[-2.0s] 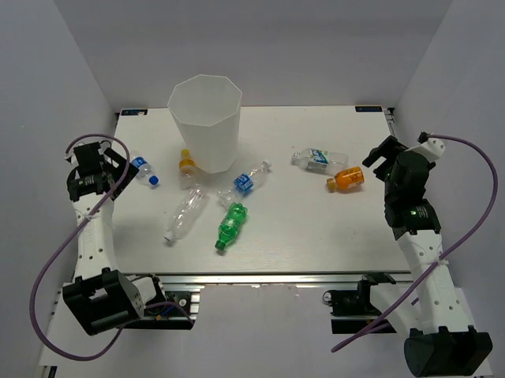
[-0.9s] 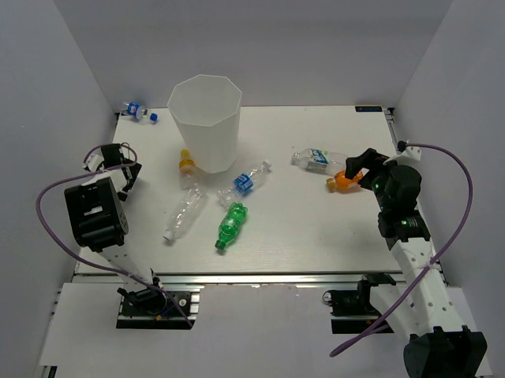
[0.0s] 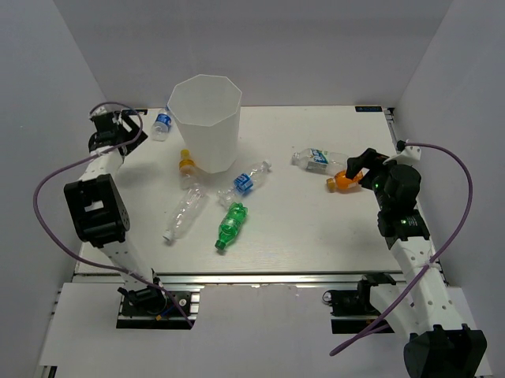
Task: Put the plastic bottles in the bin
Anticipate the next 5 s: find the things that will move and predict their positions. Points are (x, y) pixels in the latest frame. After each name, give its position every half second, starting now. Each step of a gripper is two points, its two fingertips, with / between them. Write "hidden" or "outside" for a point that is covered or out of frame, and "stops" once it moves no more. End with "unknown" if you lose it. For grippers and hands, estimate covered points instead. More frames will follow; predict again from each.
small blue-capped bottle: (163, 124) (171, 126) (177, 128) hidden hidden (160, 77) (190, 62) (224, 126) hidden hidden hidden
white octagonal bin: (207, 124) (207, 124) (210, 125) (219, 125) stops
robot's left gripper: (127, 151)/(144, 137) (145, 136)/(163, 131) (159, 123)/(174, 119) (181, 130)/(198, 128) (179, 129)/(193, 127) (135, 81)/(152, 73) (185, 73)/(202, 70) (199, 79)/(222, 75) (177, 70)/(204, 64) (133, 130)/(154, 115) (138, 143)/(158, 126)
robot's right gripper: (350, 159)/(374, 166) (350, 160)/(374, 167) (350, 161)/(374, 169) (351, 161)/(375, 169) (351, 161)/(375, 169) (353, 164)/(377, 172) (352, 173)/(375, 185) (352, 175)/(374, 188) (349, 172)/(370, 186) (346, 168)/(364, 183) (349, 176)/(361, 189)

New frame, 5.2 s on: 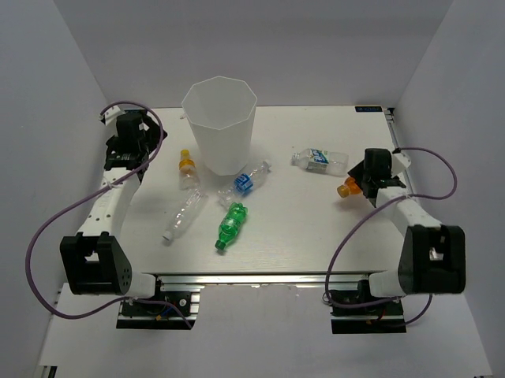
orange bottle: (355, 184) (307, 119) (233, 93) hidden hidden hidden hidden hidden hidden hidden hidden
square clear bottle with white label: (321, 161) (321, 161) (321, 161) (321, 161) (321, 161) (321, 161) (321, 161) (322, 162) (325, 164) (326, 159) (314, 110)
robot's left gripper: (139, 148)/(158, 131) (152, 156)/(169, 139) (160, 172)/(177, 155) (160, 168)/(177, 153) (159, 169)/(176, 153) (154, 170)/(172, 154) (153, 170)/(171, 155) (152, 170)/(171, 156) (152, 170)/(171, 156) (152, 169)/(171, 154) (155, 168)/(173, 153)
robot's right gripper: (357, 172)/(369, 186) (310, 109)/(327, 111) (217, 77)/(231, 69) (220, 91)/(238, 77) (267, 119)/(289, 110) (307, 142)/(327, 136) (290, 155)/(299, 137) (290, 166)/(297, 147) (294, 163)/(297, 156) (297, 152)/(301, 144) (296, 98)/(304, 89)

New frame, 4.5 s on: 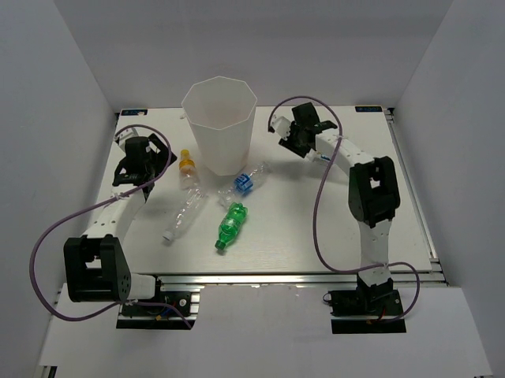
square clear bottle with white label: (326, 158) (314, 110) (263, 77) (229, 121) (224, 137) (224, 138) (224, 138) (224, 138) hidden hidden hidden
green bottle: (231, 225) (231, 225) (231, 225) (231, 225) (231, 225) (232, 225) (234, 224) (236, 194) (230, 119) (228, 100) (230, 122)
robot's left gripper: (152, 169)/(171, 154) (155, 168)/(173, 153) (158, 168)/(176, 152) (173, 177)/(188, 163) (202, 188)/(222, 182) (222, 219)/(245, 220) (220, 224)/(243, 227) (243, 197)/(258, 201) (246, 102)/(265, 103) (212, 89)/(237, 86) (191, 87)/(219, 82)
robot's right gripper: (297, 152)/(301, 144) (296, 98)/(304, 89) (243, 43)/(251, 32) (204, 88)/(214, 65) (238, 91)/(258, 70) (303, 139)/(328, 132) (307, 148)/(331, 143) (326, 159)/(352, 160) (327, 161)/(354, 161) (309, 167)/(332, 163) (289, 160)/(309, 162)

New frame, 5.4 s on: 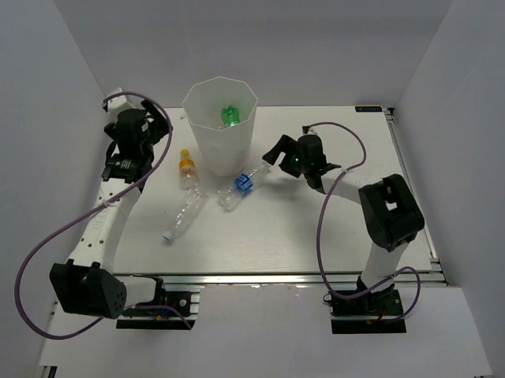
white-capped bottle with blue label: (244, 184) (244, 184) (244, 184) (252, 183) (271, 181) (270, 124) (247, 85) (225, 104) (232, 107) (223, 109) (223, 109)
yellow-capped bottle: (188, 170) (188, 170) (188, 170) (188, 170) (188, 170) (188, 170) (188, 170) (189, 170) (188, 169) (183, 162) (166, 113)
robot's left gripper: (138, 132)/(162, 117) (138, 156)/(156, 139) (143, 157)/(161, 142) (144, 156)/(162, 141) (145, 155)/(164, 140) (149, 158)/(167, 143) (161, 163)/(179, 150) (176, 176)/(194, 165) (184, 174)/(196, 166) (177, 172)/(190, 164) (154, 112)/(170, 103)
robot's right gripper: (264, 156)/(280, 165) (260, 154)/(275, 167) (257, 157)/(268, 169) (260, 161)/(265, 167) (279, 158)/(285, 164) (297, 66)/(306, 67) (238, 37)/(246, 36) (211, 64)/(233, 63) (240, 40)/(268, 38) (272, 97)/(300, 93) (311, 134)/(338, 135)

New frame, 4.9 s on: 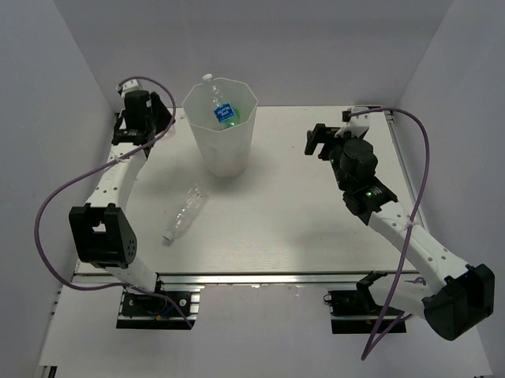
yellow-capped bottle: (163, 118) (195, 70) (203, 96) (209, 117) stops
clear unlabelled bottle: (185, 214) (185, 214) (185, 214) (185, 214) (187, 215) (189, 216) (193, 208) (182, 148) (190, 79) (207, 97) (203, 100)
robot's left gripper: (154, 125)/(170, 116) (190, 79)/(208, 75) (195, 91)/(220, 87) (160, 152)/(185, 141) (170, 204)/(192, 194) (181, 208)/(202, 201) (188, 208)/(202, 204) (162, 128)/(177, 119) (194, 81)/(210, 75) (195, 86)/(220, 78) (125, 131)/(145, 113)
robot's right gripper: (309, 131)/(337, 131) (311, 145)/(338, 146) (313, 148)/(340, 150) (313, 150)/(338, 151) (311, 151)/(335, 152) (312, 151)/(335, 152) (313, 151)/(336, 153) (320, 149)/(344, 152) (323, 148)/(348, 151) (323, 148)/(348, 152) (328, 152)/(353, 157)

